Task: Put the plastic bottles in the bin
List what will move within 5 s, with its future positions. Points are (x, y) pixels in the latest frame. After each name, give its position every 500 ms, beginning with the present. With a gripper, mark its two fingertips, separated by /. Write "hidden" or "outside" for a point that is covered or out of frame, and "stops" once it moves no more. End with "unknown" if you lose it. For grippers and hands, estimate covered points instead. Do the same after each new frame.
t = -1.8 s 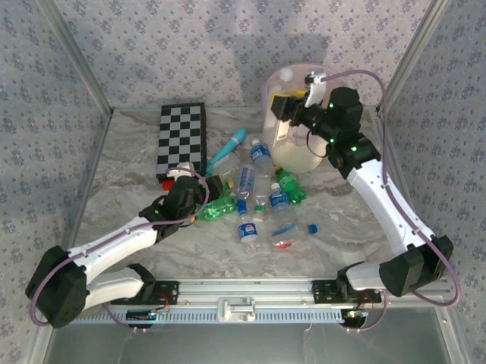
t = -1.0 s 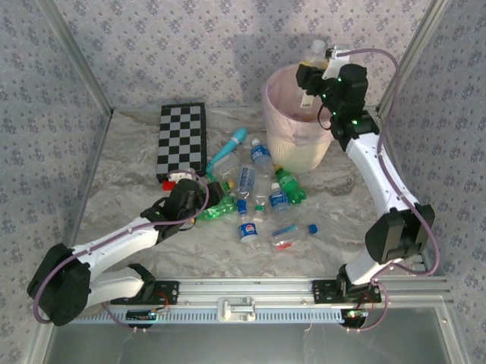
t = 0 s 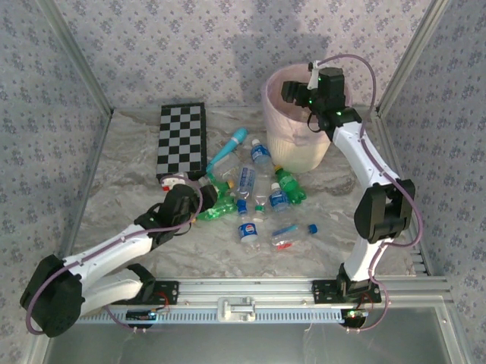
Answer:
clear bottle with blue cap: (291, 236) (291, 236) (291, 236) (291, 236) (284, 240) (278, 244) (274, 247) (273, 248) (274, 253) (274, 239) (289, 173)
robot's left gripper: (188, 198)/(211, 189) (187, 198)/(210, 189) (197, 193)/(221, 186) (198, 193)/(221, 187) (196, 194)/(220, 187) (195, 194)/(219, 187) (195, 194)/(218, 187) (195, 194)/(218, 187) (192, 196)/(215, 188) (181, 194)/(204, 185) (173, 198)/(194, 185)
robot's right gripper: (287, 85)/(309, 87) (296, 94)/(320, 94) (290, 165)/(312, 170) (289, 207)/(309, 221) (291, 220)/(306, 239) (281, 221)/(295, 237) (274, 226)/(292, 240) (270, 233)/(290, 245) (273, 239)/(287, 247) (274, 222)/(286, 229) (284, 151)/(299, 153)

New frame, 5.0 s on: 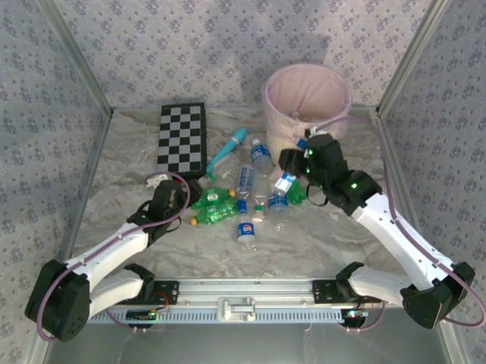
clear bottle with blue cap: (289, 173) (299, 108) (310, 87) (302, 113) (302, 117) (302, 124) stops
green bottle with yellow cap: (215, 212) (215, 212) (215, 212) (215, 212) (215, 212) (215, 212) (215, 213) (216, 215) (217, 216) (217, 210) (217, 196)
robot's left gripper: (173, 198)/(194, 185) (181, 199)/(202, 187) (183, 197)/(204, 185) (182, 197)/(203, 185) (181, 197)/(203, 186) (184, 191)/(208, 185) (201, 197)/(226, 200) (206, 209)/(230, 214) (207, 215)/(230, 221) (207, 215)/(226, 221) (209, 206)/(225, 211)
robot's right gripper: (284, 155)/(299, 157) (294, 92)/(311, 91) (308, 65)/(325, 65) (293, 96)/(307, 95) (286, 85)/(314, 84) (287, 94)/(318, 92) (285, 151)/(311, 152) (283, 152)/(307, 155) (278, 155)/(302, 158) (276, 153)/(300, 157) (274, 154)/(298, 157)

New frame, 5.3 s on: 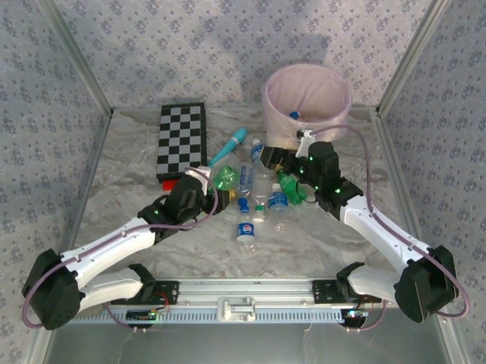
green bottle with yellow cap: (218, 188) (219, 187) (220, 187) (225, 182) (242, 148) (277, 106) (303, 93) (304, 102) (292, 110) (286, 112) (287, 113)
robot's left gripper: (211, 190)/(226, 192) (218, 181)/(232, 183) (220, 182)/(234, 184) (216, 180)/(236, 183) (192, 182)/(216, 178) (179, 198)/(201, 187) (179, 199)/(201, 188) (179, 199)/(201, 188) (171, 202)/(193, 190) (173, 204)/(195, 192) (183, 202)/(205, 191)
robot's right gripper: (263, 149)/(285, 151) (234, 154)/(251, 155) (222, 164)/(234, 165) (223, 162)/(232, 163) (238, 137)/(250, 136) (268, 84)/(284, 81) (298, 77)/(317, 75) (294, 91)/(310, 91) (285, 90)/(311, 92) (296, 80)/(325, 81) (286, 135)/(313, 132)

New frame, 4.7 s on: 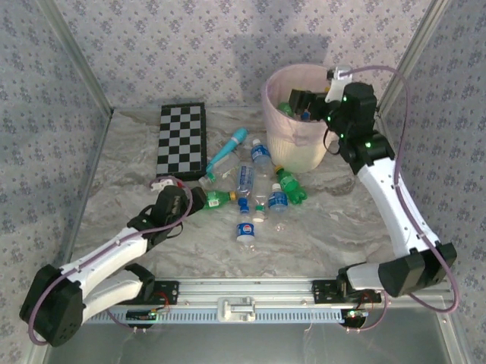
green bottle with yellow cap: (289, 186) (289, 186) (289, 186) (289, 186) (289, 186) (292, 184) (293, 184) (296, 184) (309, 178) (322, 144) (334, 103)
robot's left gripper: (177, 204)/(199, 193) (188, 195)/(210, 184) (194, 194)/(216, 183) (191, 192)/(212, 181) (187, 195)/(208, 183) (187, 195)/(208, 183) (187, 195)/(208, 183) (187, 196)/(209, 184) (188, 195)/(210, 183) (190, 198)/(212, 187) (187, 182)/(210, 173)
robot's right gripper: (295, 90)/(325, 90) (285, 155)/(311, 152) (283, 176)/(308, 175) (279, 180)/(301, 176) (281, 185)/(300, 181) (283, 186)/(303, 183) (285, 185)/(304, 183) (288, 187)/(302, 185) (300, 177)/(314, 178) (323, 168)/(336, 173) (335, 117)/(348, 121)

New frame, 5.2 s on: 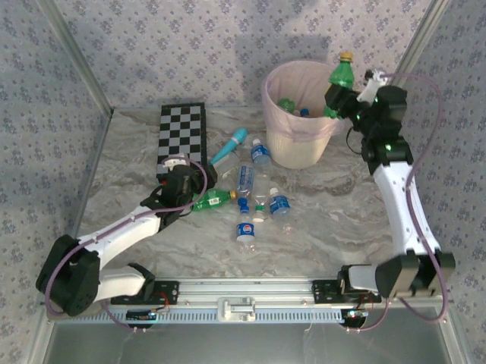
green bottle with yellow cap: (339, 86) (308, 88) (285, 93) (293, 109) hidden hidden hidden hidden hidden hidden hidden
green bottle with yellow cap: (212, 200) (212, 200) (212, 200) (212, 200) (212, 201) (213, 204) (217, 213) (215, 221) (214, 221) (206, 191) (197, 165)
robot's left gripper: (186, 178)/(210, 169) (179, 185)/(202, 175) (174, 187)/(197, 177) (174, 187)/(197, 177) (184, 182)/(207, 177) (194, 190)/(216, 185) (203, 203)/(227, 201) (203, 214)/(228, 216) (207, 217)/(222, 218) (202, 186)/(216, 183) (190, 157)/(202, 150)
robot's right gripper: (331, 87)/(344, 91) (290, 69)/(303, 72) (278, 94)/(294, 93) (274, 91)/(303, 87) (280, 101)/(310, 99) (305, 143)/(332, 148) (311, 141)/(337, 149) (308, 141)/(333, 149) (306, 141)/(331, 149) (277, 144)/(300, 145) (226, 172)/(242, 166)

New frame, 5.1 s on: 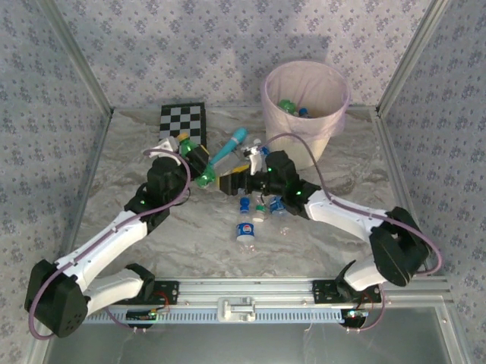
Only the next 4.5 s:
green bottle with yellow cap: (196, 162) (194, 162) (197, 163) (200, 164) (208, 163) (248, 135) (299, 94) (313, 82) (304, 99) (300, 110)
robot's left gripper: (191, 155)/(202, 149) (188, 159)/(199, 152) (189, 163)/(199, 155) (194, 165)/(204, 158) (190, 173)/(207, 160) (163, 179)/(181, 163) (184, 194)/(205, 181) (211, 192)/(234, 186) (211, 189)/(234, 184) (204, 188)/(228, 182)
robot's right gripper: (217, 179)/(233, 172) (203, 186)/(216, 180) (198, 189)/(210, 183) (197, 190)/(208, 184) (205, 183)/(213, 179) (237, 151)/(251, 145) (297, 104)/(315, 102) (305, 93)/(322, 92) (297, 97)/(322, 97) (293, 102)/(323, 99)

